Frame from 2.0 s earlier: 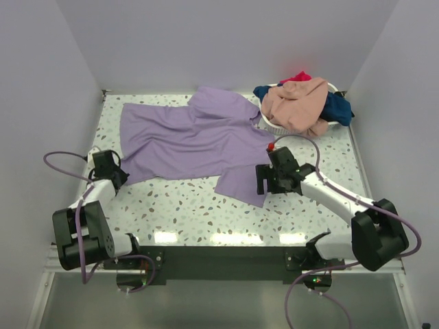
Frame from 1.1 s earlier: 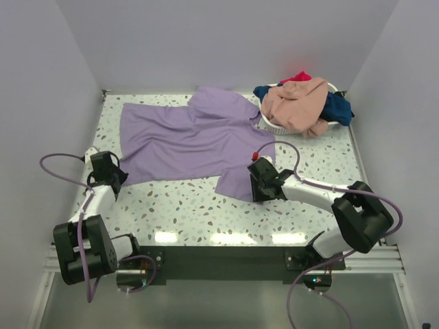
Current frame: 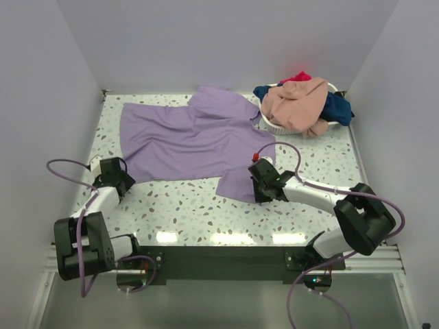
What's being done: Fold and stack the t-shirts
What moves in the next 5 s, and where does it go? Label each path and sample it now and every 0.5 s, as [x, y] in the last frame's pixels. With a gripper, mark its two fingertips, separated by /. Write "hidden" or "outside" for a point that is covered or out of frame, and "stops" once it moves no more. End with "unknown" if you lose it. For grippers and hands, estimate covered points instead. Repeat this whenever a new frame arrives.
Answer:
purple t-shirt: [199, 143] [199, 143] [198, 143] [199, 144] [205, 151] [202, 150] [201, 148] stops
robot's left gripper: [117, 193]/[127, 182] [118, 187]/[124, 182] [123, 182]/[123, 182] [119, 169]/[119, 169] [117, 171]/[117, 171] [124, 173]/[124, 173] [119, 172]/[119, 172] [121, 173]/[121, 173] [119, 166]/[119, 166] [122, 163]/[122, 163] [110, 152]/[125, 138]
robot's right gripper: [258, 199]/[258, 199] [258, 199]/[258, 199] [258, 198]/[258, 198] [271, 182]/[271, 182] [291, 190]/[292, 190] [271, 167]/[271, 167] [263, 144]/[263, 144] [259, 131]/[259, 131] [257, 126]/[258, 126] [256, 123]/[256, 123] [253, 118]/[270, 115]

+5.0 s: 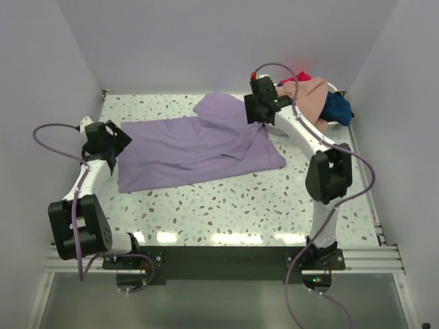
robot's left gripper: [113, 152]/[128, 137] [136, 172]/[154, 161] [140, 176]/[157, 164] [140, 176]/[157, 164] [140, 173]/[157, 162] [140, 174]/[157, 162] [139, 177]/[157, 165] [140, 177]/[157, 165] [139, 177]/[157, 165] [138, 177]/[156, 165] [134, 177]/[150, 164]
robot's right gripper: [253, 119]/[269, 116] [240, 153]/[249, 151] [236, 157]/[245, 155] [239, 156]/[241, 156] [228, 129]/[231, 128] [229, 126]/[245, 124] [230, 137]/[245, 136] [229, 138]/[244, 138] [225, 126]/[240, 126] [232, 123]/[248, 123] [242, 155]/[258, 155]

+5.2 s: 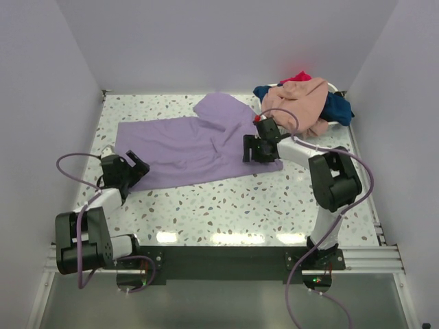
purple t-shirt: [199, 146] [203, 152] [204, 158] [203, 158] [199, 163] [194, 173] [193, 180] stops
robot's left gripper: [132, 179]/[147, 166] [122, 181]/[139, 166] [139, 171]/[156, 159] [144, 168]/[160, 157] [131, 178]/[147, 164] [125, 191]/[141, 176] [108, 153]/[126, 136] [115, 150]/[132, 135] [116, 150]/[134, 136] [116, 149]/[134, 135] [115, 147]/[133, 132]
robot's right gripper: [244, 161]/[260, 161] [243, 181]/[259, 181] [244, 169]/[263, 168] [241, 172]/[259, 172] [238, 180]/[255, 178] [233, 196]/[250, 193] [236, 145]/[257, 143] [232, 118]/[245, 117] [235, 121]/[249, 119] [237, 122]/[250, 120] [244, 121]/[244, 121]

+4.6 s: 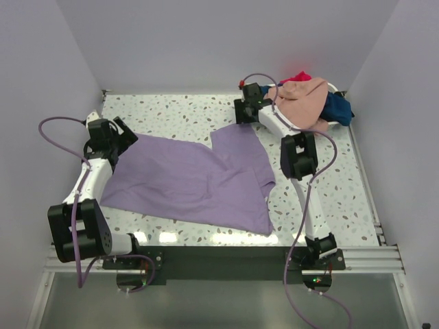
robot's left gripper: [116, 149]/[134, 135] [118, 142]/[135, 129] [125, 132]/[142, 122] [126, 136]/[141, 126] [127, 133]/[137, 122] [134, 145]/[140, 132] [133, 144]/[138, 132] [135, 140]/[136, 139] [134, 142]/[134, 142] [131, 133]/[131, 133] [122, 151]/[135, 136]
robot's right gripper: [239, 122]/[249, 120] [245, 125]/[245, 125] [247, 133]/[247, 133] [245, 140]/[245, 140] [241, 139]/[242, 139] [242, 140]/[242, 140] [243, 139]/[243, 139] [242, 139]/[242, 139] [244, 135]/[244, 135] [251, 135]/[251, 135] [249, 158]/[249, 158]

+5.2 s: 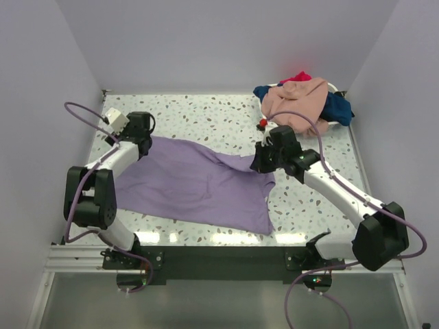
robot's left gripper: [121, 147]/[135, 132] [126, 124]/[139, 111] [132, 124]/[144, 112] [129, 139]/[139, 127] [129, 138]/[137, 129] [131, 137]/[137, 130] [134, 135]/[138, 131] [136, 136]/[136, 136] [130, 135]/[130, 135] [121, 145]/[121, 145] [112, 154]/[112, 154]
robot's right gripper: [252, 166]/[252, 166] [259, 173]/[259, 173] [260, 178]/[260, 178] [260, 179]/[260, 179] [260, 179]/[260, 179] [261, 178]/[261, 178] [261, 179]/[261, 179] [261, 179]/[261, 179] [261, 181]/[262, 180] [264, 185]/[264, 185] [268, 192]/[268, 192]

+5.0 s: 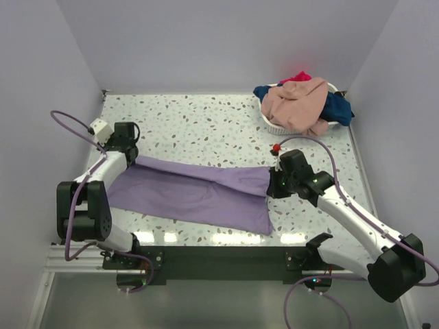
purple t-shirt: [188, 194] [189, 195] [189, 195] [189, 195] [191, 194] [202, 190] [216, 187] [217, 186] stops
robot's left gripper: [111, 155]/[111, 155] [97, 173]/[111, 158] [107, 168]/[123, 153] [118, 165]/[135, 153] [122, 167]/[140, 156] [133, 166]/[151, 156] [142, 160]/[161, 151] [161, 150]/[179, 143] stops
robot's right gripper: [268, 192]/[268, 192] [261, 198]/[270, 196] [251, 185]/[262, 183] [258, 169]/[268, 169] [265, 171]/[271, 171] [280, 165]/[280, 166] [297, 163]/[297, 163] [297, 162]/[297, 162] [303, 166]/[303, 166] [302, 161]/[312, 164] [269, 168]/[280, 168]

